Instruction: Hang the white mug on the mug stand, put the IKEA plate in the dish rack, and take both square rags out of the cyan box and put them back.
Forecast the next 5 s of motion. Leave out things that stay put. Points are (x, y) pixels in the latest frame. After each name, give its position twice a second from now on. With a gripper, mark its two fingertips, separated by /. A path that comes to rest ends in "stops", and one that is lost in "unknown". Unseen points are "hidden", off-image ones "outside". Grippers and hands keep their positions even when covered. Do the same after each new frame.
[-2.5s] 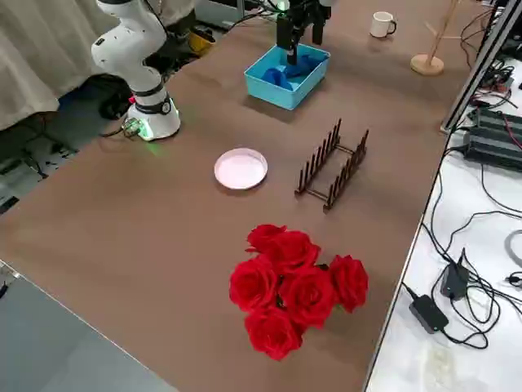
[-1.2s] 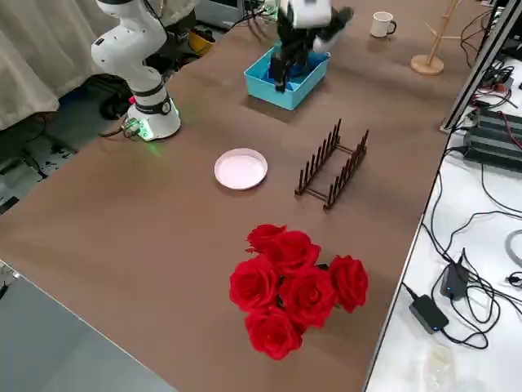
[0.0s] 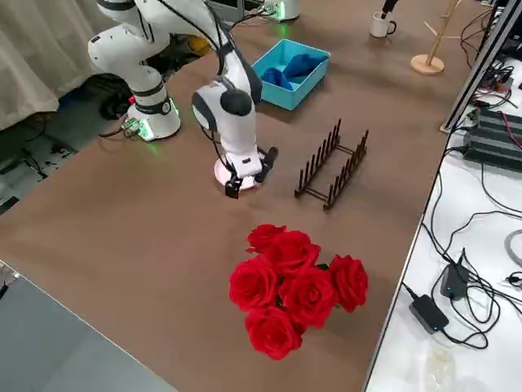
pink plate: (241, 169) (241, 169) (241, 169) (245, 171) (251, 172) (260, 161) (271, 140) (282, 119) (295, 121) (311, 137) (323, 150)
white mug: (382, 24) (382, 24) (388, 23) (408, 15) (431, 5) (441, 2) (443, 5) (445, 8) (446, 12) (446, 17) (446, 20)
robot's left gripper: (385, 15)/(391, 9) (384, 19)/(388, 16) (391, 16)/(391, 16) (414, 1)/(414, 1) outside outside outside outside (450, 1)/(451, 0) (448, 1)/outside outside
robot's right gripper: (236, 196)/(247, 175) (237, 203)/(247, 183) (240, 201)/(249, 183) (241, 199)/(248, 184) (244, 193)/(245, 191) (246, 188)/(246, 187) (241, 151)/(241, 150) (265, 96)/(266, 96) (287, 107)/(288, 107) (308, 119)/(309, 119) (311, 126)/(312, 127)

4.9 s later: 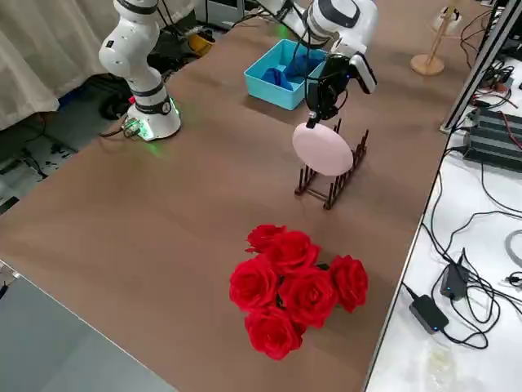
pink plate: (323, 149) (322, 152) (321, 154) (321, 155) (321, 157) (321, 160) (322, 164) (325, 167) (325, 169) stops
blue rag: (303, 65) (303, 65) (303, 65) (303, 65) (303, 66) (302, 66) (301, 66) (301, 67) (323, 41) (345, 16) (357, 11)
robot's left gripper: outside outside outside (332, 9)/(342, 3) (310, 40)/(319, 34) (307, 60)/(316, 52) (305, 67)/(314, 59) (311, 66)/(312, 65) (323, 47)/(324, 46) (351, 6)/(351, 5) (361, 3)/(362, 2)
robot's right gripper: (311, 126)/(311, 127) (313, 125)/(313, 126) (311, 131)/(311, 132) (310, 135)/(310, 135) (311, 135)/(311, 135) (311, 139)/(311, 139) (310, 141)/(312, 144) (311, 139)/(318, 147) (314, 139)/(321, 148) (316, 145)/(323, 154) (317, 145)/(328, 158)

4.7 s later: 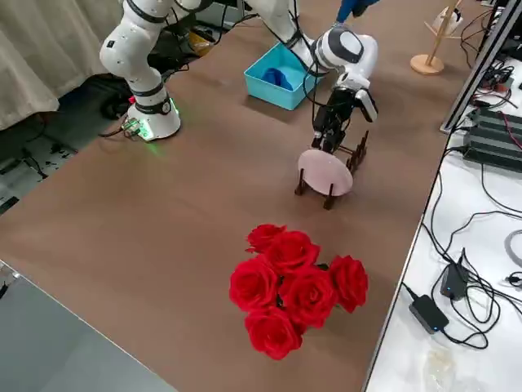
blue rag: (354, 6) (359, 14) (363, 16) (366, 17) (369, 18) (366, 24) (362, 32) (359, 36) (361, 29) (363, 21) (367, 18)
robot's left gripper: outside (361, 8)/(361, 8) (357, 34)/(358, 33) (354, 36)/(355, 35) (369, 22)/(370, 21) (378, 12)/(379, 12) (372, 29)/(373, 29) (360, 43)/(361, 42) (362, 39)/(363, 39) (369, 21)/(370, 21) (375, 12)/(375, 12)
robot's right gripper: (316, 145)/(325, 156) (317, 146)/(328, 159) (320, 132)/(331, 142) (327, 104)/(339, 106) (308, 56)/(326, 42) (297, 40)/(312, 23) (283, 50)/(296, 35) (280, 58)/(293, 46) (278, 76)/(290, 65) (272, 81)/(283, 71) (275, 81)/(279, 77)

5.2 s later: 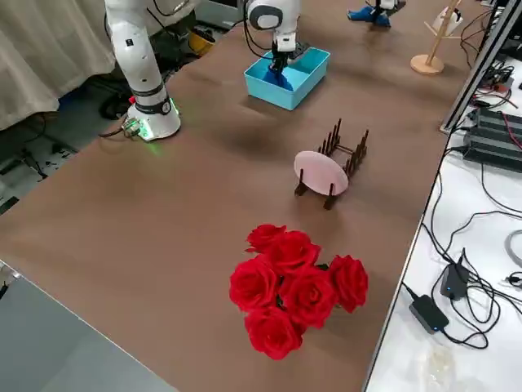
blue rag: (278, 79) (284, 85) (289, 91) (294, 96) (287, 120) (277, 143) (260, 166) (247, 184) (253, 175) (263, 162) (275, 133)
blue rag: (369, 16) (364, 11) (359, 6) (354, 1) (335, 19) (319, 35) (313, 46) (308, 56) (308, 56) hidden hidden
robot's left gripper: (374, 19)/(375, 18) (371, 31)/(372, 31) (368, 10)/(369, 10) outside (317, 13)/(318, 13) (315, 34)/(316, 33) (309, 41)/(318, 36) (330, 29)/(340, 21) (310, 46)/(315, 42) (301, 55)/(303, 54) (299, 59)/(303, 56)
robot's right gripper: (277, 80)/(278, 80) (295, 58)/(296, 58) (297, 52)/(298, 52) (295, 76)/(295, 76) (285, 109)/(285, 108) (274, 130)/(274, 129) (253, 156)/(254, 155) (237, 170)/(238, 170) (257, 157)/(258, 157) (270, 141)/(270, 141) (272, 114)/(273, 113)

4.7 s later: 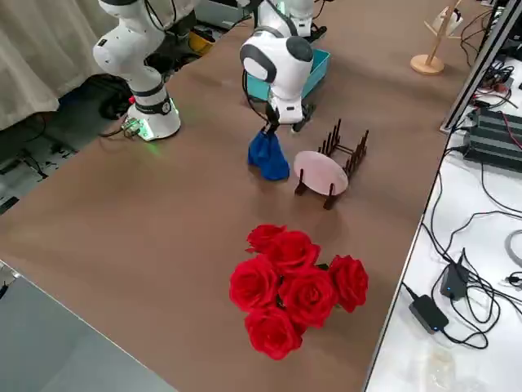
blue rag: (268, 157) (279, 117) (289, 84) (288, 75) (287, 66) (286, 60) (283, 68) (281, 76) (280, 81) stops
robot's left gripper: (296, 59)/(298, 57) (305, 57)/(312, 51) (355, 14)/(364, 4) outside outside outside outside stops
robot's right gripper: (269, 136)/(269, 136) (276, 95)/(277, 95) (287, 64)/(288, 63) (290, 48)/(290, 48) (287, 46)/(287, 45) (282, 39)/(283, 39) (278, 49)/(278, 48) (275, 51)/(283, 46) (281, 54)/(296, 45) (291, 61)/(310, 46) (288, 69)/(307, 54)

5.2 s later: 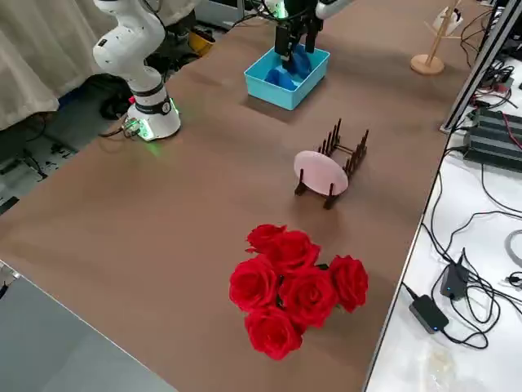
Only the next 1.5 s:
robot's right gripper: (288, 68)/(308, 52) (291, 61)/(311, 44) (289, 60)/(310, 43) (286, 57)/(307, 41)

